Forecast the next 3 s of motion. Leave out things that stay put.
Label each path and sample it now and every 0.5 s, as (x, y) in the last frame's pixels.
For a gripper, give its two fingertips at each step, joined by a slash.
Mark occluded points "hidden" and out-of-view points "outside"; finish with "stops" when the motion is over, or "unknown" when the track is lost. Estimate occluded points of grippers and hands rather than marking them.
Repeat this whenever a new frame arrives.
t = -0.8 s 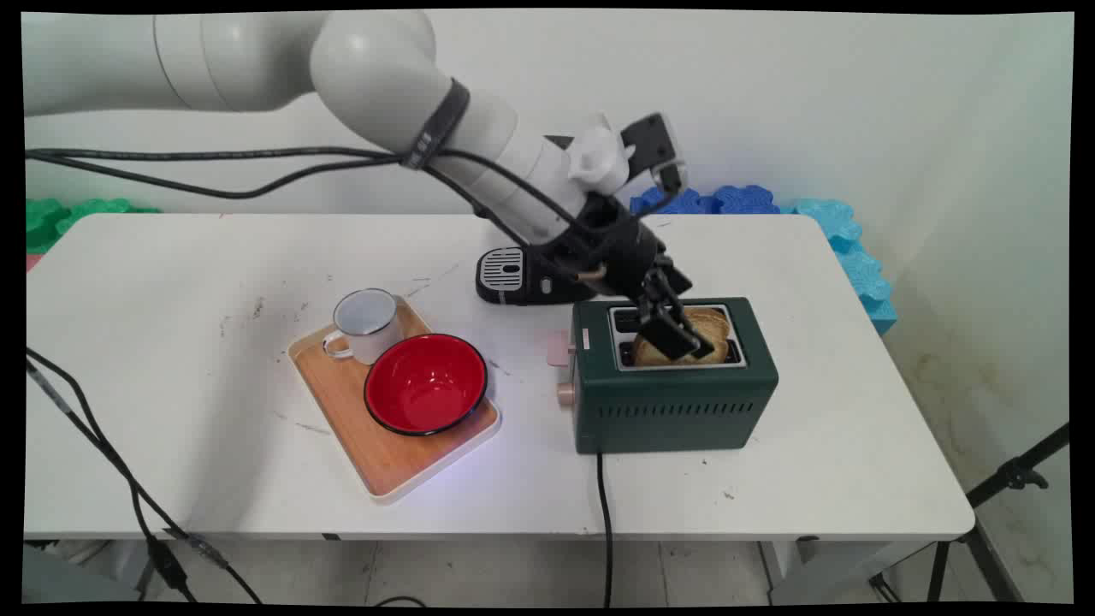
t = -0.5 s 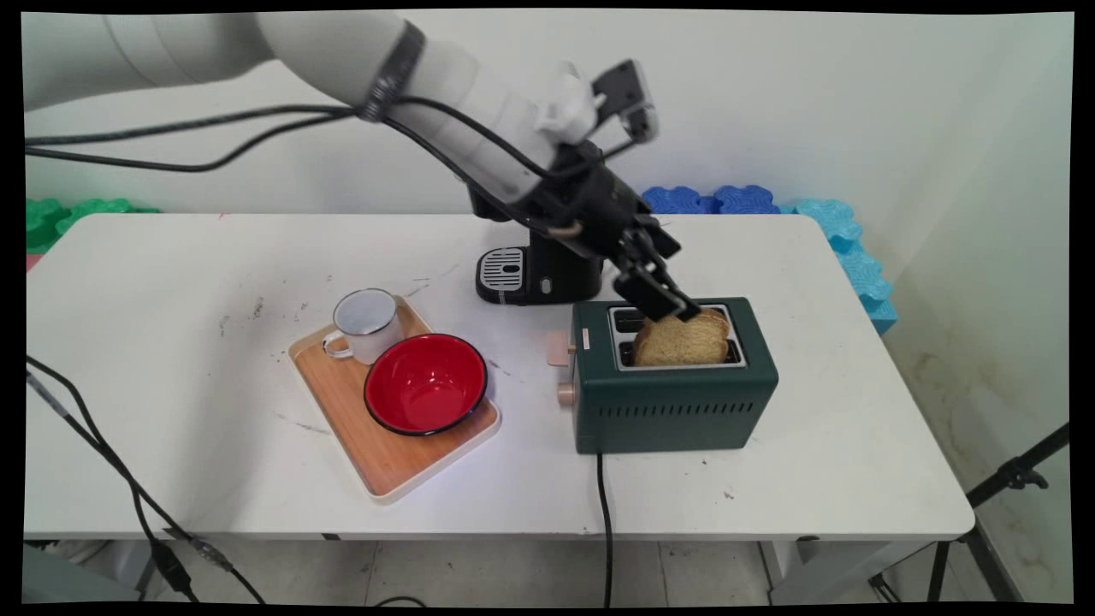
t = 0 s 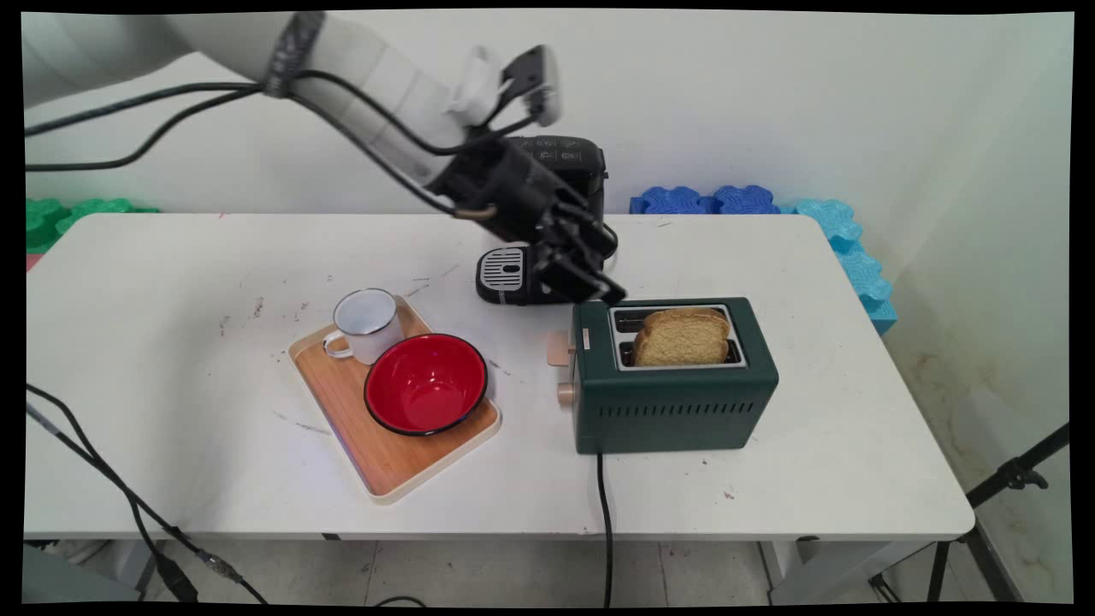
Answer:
slice of bread: (681, 344) (681, 344) (680, 347) (680, 351) (679, 355) (678, 363) (678, 370)
beige toaster lever: (558, 349) (558, 349) (558, 352) (559, 356) (559, 361) (559, 370) (559, 378)
black robot gripper: (613, 305)/(623, 294) (561, 316)/(571, 306) (560, 330)/(569, 321) (561, 345)/(569, 336) (562, 359)/(569, 350) (559, 368)/(566, 360) (556, 376)/(563, 368)

